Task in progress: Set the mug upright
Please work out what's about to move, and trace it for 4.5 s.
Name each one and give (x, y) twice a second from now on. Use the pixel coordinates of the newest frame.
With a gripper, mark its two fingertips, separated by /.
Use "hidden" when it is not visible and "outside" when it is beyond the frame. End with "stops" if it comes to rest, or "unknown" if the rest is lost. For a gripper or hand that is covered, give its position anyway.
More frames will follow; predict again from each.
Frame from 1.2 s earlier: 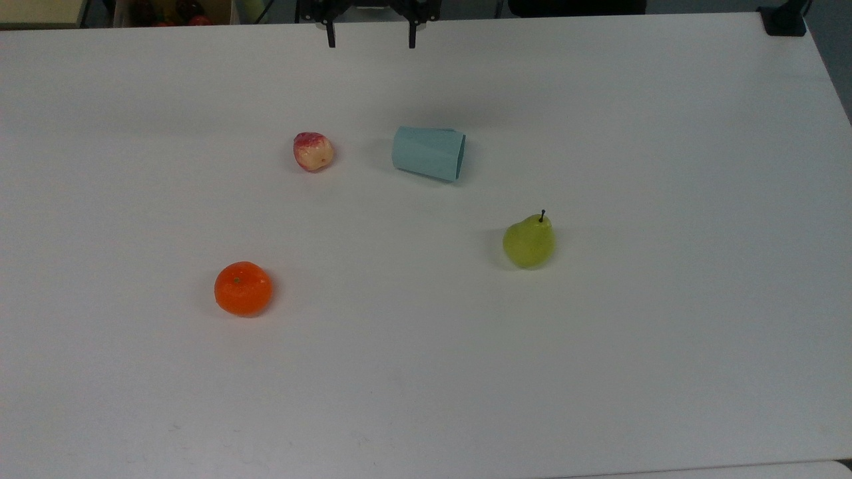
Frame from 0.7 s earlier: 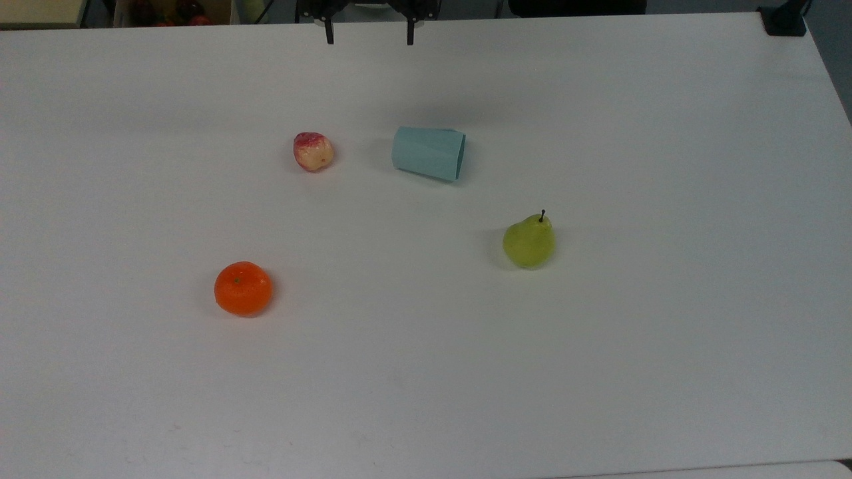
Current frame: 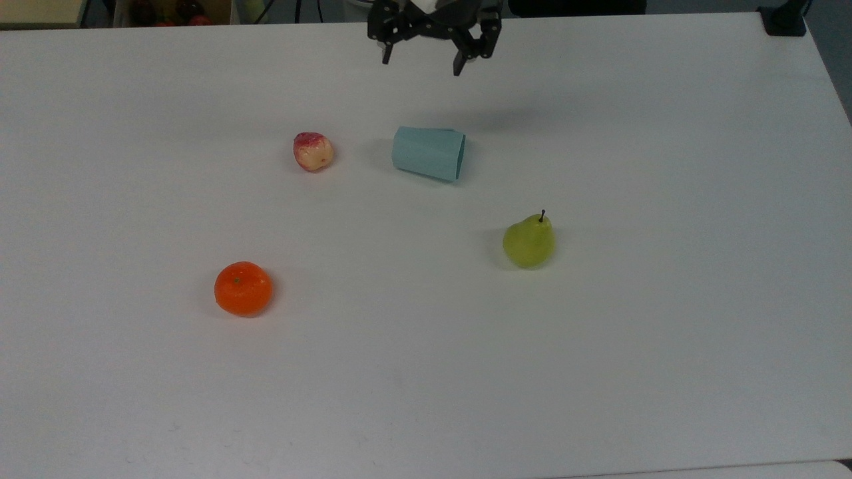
teal faceted mug: (429, 153) (429, 153) (429, 153) (419, 149) (407, 143) (418, 142) (447, 149) (466, 160) stops
gripper: (387, 58)/(452, 69) (434, 97)/(485, 115) (434, 130)/(475, 149) (412, 126)/(437, 141) (408, 126)/(412, 129) (375, 109)/(380, 112) (433, 143)/(439, 143) (440, 163)/(446, 161) (414, 167)/(451, 154) (345, 95)/(413, 92)

